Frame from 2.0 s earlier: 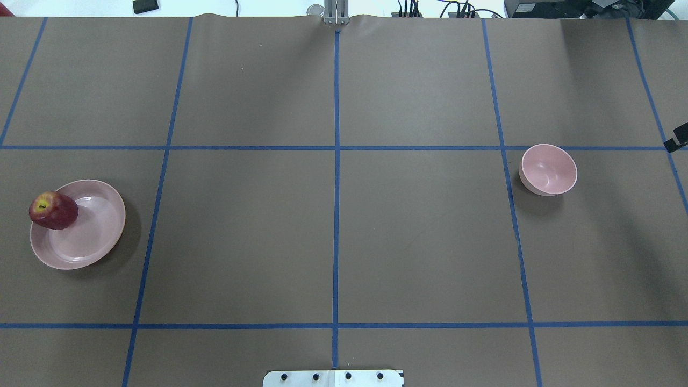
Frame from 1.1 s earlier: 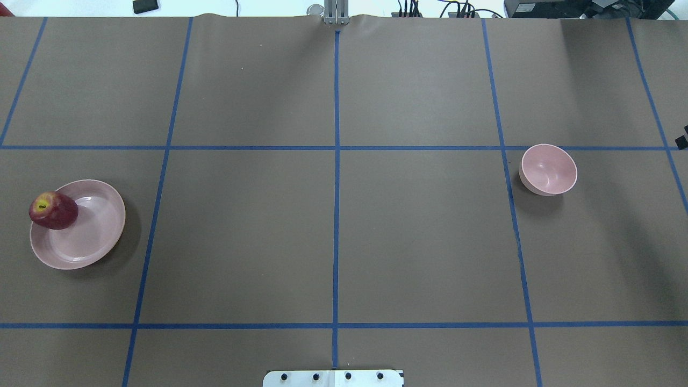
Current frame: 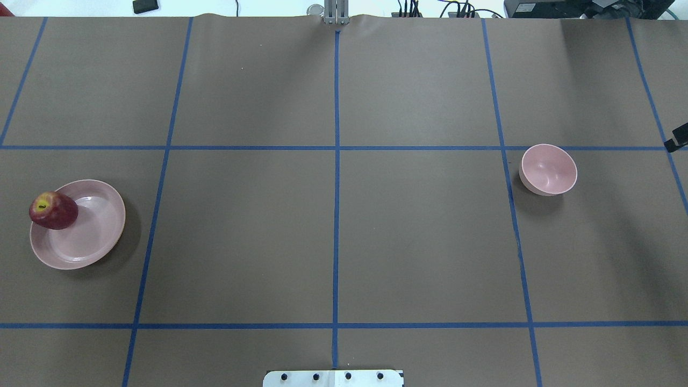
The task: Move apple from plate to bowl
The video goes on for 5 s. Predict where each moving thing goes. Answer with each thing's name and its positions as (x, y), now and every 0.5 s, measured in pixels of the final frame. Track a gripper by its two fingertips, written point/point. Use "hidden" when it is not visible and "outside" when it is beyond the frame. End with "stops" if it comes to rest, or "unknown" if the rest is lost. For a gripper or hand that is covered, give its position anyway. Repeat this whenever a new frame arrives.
small pink bowl: (548, 170) (548, 170) (548, 170) (548, 170) (548, 170) (463, 146) (355, 130) (333, 142) (332, 150) stops
robot's right gripper: (645, 161)/(682, 151) (584, 186)/(620, 177) (561, 177)/(597, 175) (562, 177)/(588, 177) (567, 180)/(569, 181) (497, 158)/(498, 159) (380, 146)/(382, 146) (355, 158)/(357, 159) (356, 163)/(358, 164) (349, 158)/(368, 167) (450, 129)/(491, 146)

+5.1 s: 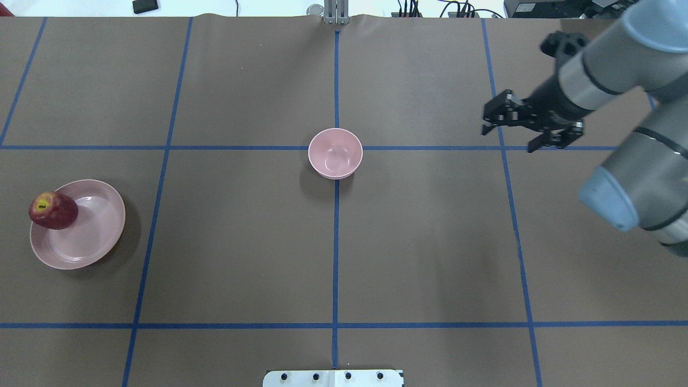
red apple: (54, 211) (54, 211) (49, 210) (49, 210) (51, 209) (94, 198) (138, 186) (198, 172) (275, 153) (336, 140) (337, 148)
robot's left gripper: outside outside/(40, 190) (24, 205)/(63, 205) (29, 205)/(68, 205) (31, 207)/(71, 209) (37, 207)/(71, 209) (100, 182)/(138, 181) (246, 163)/(284, 156) (308, 141)/(343, 133) (319, 142)/(353, 134) (320, 149)/(353, 141)
robot's right gripper: (483, 133)/(525, 148) (622, 172)/(667, 174) (639, 180)/(684, 180) stops

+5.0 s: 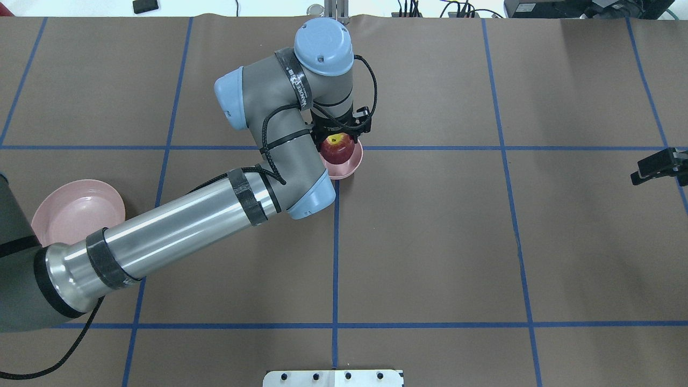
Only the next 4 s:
robot's left gripper: (320, 148)/(353, 141) (319, 149)/(357, 141) (278, 152)/(319, 147) (113, 161)/(158, 170) outside/(8, 167) outside outside outside outside
robot's right gripper: (635, 180)/(679, 181) (635, 181)/(679, 182) (635, 181)/(679, 182) (635, 181)/(679, 182) (658, 178)/outside (676, 171)/outside (674, 169)/outside (672, 166)/outside (670, 163)/outside

